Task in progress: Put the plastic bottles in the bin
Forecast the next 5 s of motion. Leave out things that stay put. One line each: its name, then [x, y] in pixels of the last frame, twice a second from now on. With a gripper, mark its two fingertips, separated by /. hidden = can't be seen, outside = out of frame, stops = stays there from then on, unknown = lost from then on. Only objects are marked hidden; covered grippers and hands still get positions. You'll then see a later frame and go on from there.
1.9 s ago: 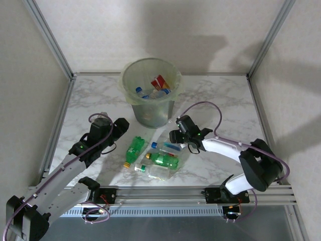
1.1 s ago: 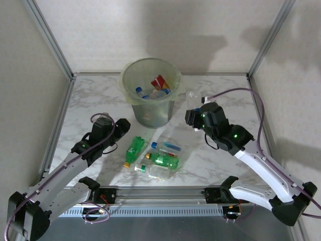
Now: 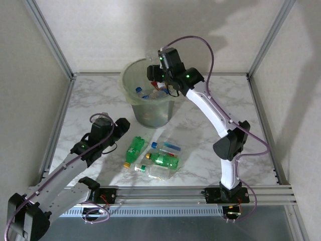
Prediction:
clear bottle with white cap and blue label: [156, 68] [154, 83] [153, 86] stops
green bottle with yellow cap: [134, 151] [134, 151] [134, 151] [134, 151] [134, 151] [135, 151] [135, 152] [136, 152] [138, 143] [140, 126] [146, 115]
robot's left gripper: [118, 130]/[126, 122] [118, 131]/[126, 123] [118, 133]/[127, 124] [125, 142]/[136, 135] [129, 144]/[143, 140] [127, 148]/[142, 145] [127, 151]/[141, 148] [130, 151]/[141, 149] [131, 148]/[141, 147] [135, 123]/[146, 124] [142, 112]/[152, 117]
robot's right gripper: [151, 72]/[163, 72] [148, 75]/[165, 76] [150, 74]/[167, 75] [165, 78]/[182, 80] [175, 93]/[191, 95] [175, 95]/[192, 98] [175, 96]/[191, 100] [175, 97]/[192, 101] [176, 97]/[192, 101] [167, 101]/[182, 104] [159, 104]/[171, 106]

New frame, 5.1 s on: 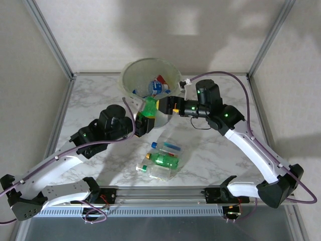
green bottle with yellow cap: [147, 113] [151, 113] [151, 113] [152, 110] [152, 89] [151, 69] [149, 75] [147, 78] stops
robot's left gripper: [144, 112]/[154, 117] [148, 113]/[158, 120] [148, 113]/[158, 120] [143, 108]/[161, 119] [115, 96]/[134, 96] [120, 115]/[134, 112] [120, 115]/[135, 113] [132, 123]/[146, 124] [143, 136]/[156, 139] [139, 149]/[152, 150] [133, 172]/[144, 167]
robot's right gripper: [157, 105]/[169, 107] [154, 105]/[165, 107] [152, 107]/[161, 108] [155, 104]/[163, 105] [167, 64]/[173, 71] [158, 57]/[164, 69] [160, 55]/[166, 68] [174, 65]/[184, 73] [183, 115]/[198, 118] [173, 134]/[188, 135] [174, 131]/[189, 133]

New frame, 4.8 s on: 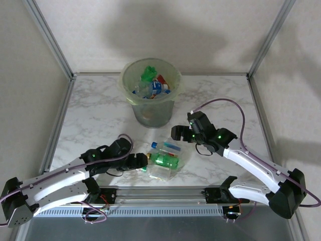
clear bottle with green neck band: [155, 171] [155, 171] [155, 171] [156, 172] [156, 172] [156, 171] [157, 172] [155, 163] [154, 153] [155, 148] [156, 144]
robot's left gripper: [135, 164]/[146, 161] [135, 172]/[146, 165] [134, 171]/[146, 164] [137, 166]/[149, 159] [136, 156]/[148, 150] [127, 142]/[137, 135] [125, 144]/[135, 136] [125, 144]/[135, 137] [133, 136]/[143, 130] [142, 133]/[149, 128] [145, 131]/[149, 129]
robot's right gripper: [174, 132]/[190, 133] [174, 131]/[189, 132] [174, 130]/[190, 132] [174, 130]/[190, 132] [161, 149]/[175, 145] [156, 177]/[167, 169] [155, 179]/[165, 170] [158, 175]/[165, 168] [153, 162]/[161, 155] [152, 150]/[160, 144] [152, 150]/[161, 143]

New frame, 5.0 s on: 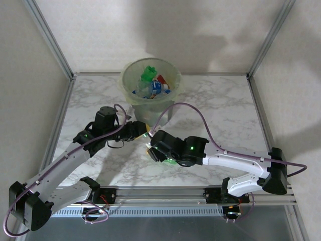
clear bottle with green neck band: [156, 144] [159, 118] [151, 68] [157, 76] [159, 81] [158, 85] stops
green bottle with yellow cap: [164, 155] [164, 155] [164, 155] [164, 155] [164, 155] [164, 155] [164, 155] [163, 156] [161, 157] [159, 157] [155, 154]
robot's left gripper: [145, 131]/[149, 129] [147, 108]/[150, 105] [140, 59]/[143, 54] [143, 74]/[149, 65] [128, 71]/[137, 60] [116, 86]/[125, 78] [114, 115]/[122, 108] [118, 131]/[125, 123] stops
robot's right gripper: [152, 150]/[161, 143] [178, 115]/[200, 112] [189, 111]/[210, 114] [193, 111]/[214, 115] [188, 113]/[210, 116] [166, 132]/[185, 129] [163, 149]/[179, 144] [160, 158]/[174, 151] [160, 163]/[173, 156] [160, 166]/[170, 159] [156, 164]/[165, 157]

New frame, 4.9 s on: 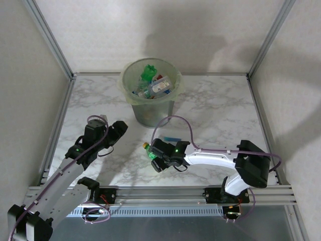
green bottle with yellow cap: [156, 157] [151, 143] [156, 121] [161, 75] [150, 66] [141, 73] [140, 81] stops
robot's left gripper: [119, 133]/[125, 125] [119, 120]/[126, 113] [122, 113]/[128, 106] [118, 116]/[124, 109] [117, 118]/[122, 111] [117, 119]/[123, 112] [117, 120]/[123, 113] [117, 120]/[123, 113] [117, 120]/[123, 113] [118, 122]/[123, 115] [118, 123]/[124, 115]
robot's right gripper: [157, 165]/[166, 158] [152, 153]/[161, 147] [153, 133]/[164, 128] [154, 85]/[166, 86] [141, 73]/[152, 74] [136, 70]/[152, 73] [141, 72]/[157, 74] [161, 106]/[179, 103] [166, 137]/[182, 133] [165, 140]/[181, 136] [163, 144]/[179, 140]

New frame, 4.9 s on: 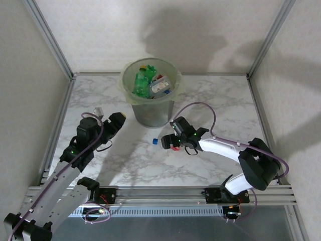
clear bottle with blue cap: [168, 143] [168, 148] [167, 149] [170, 149] [169, 149] [169, 150] [168, 149] [165, 146] [170, 85] [164, 84] [158, 84]
robot's right gripper: [165, 142]/[181, 138] [162, 149]/[176, 144] [163, 151]/[174, 147] [163, 147]/[173, 144] [160, 129]/[171, 126] [161, 148]/[176, 144] [162, 152]/[174, 148] [162, 147]/[170, 145] [164, 88]/[173, 88] [159, 73]/[167, 76] [156, 72]/[165, 75]

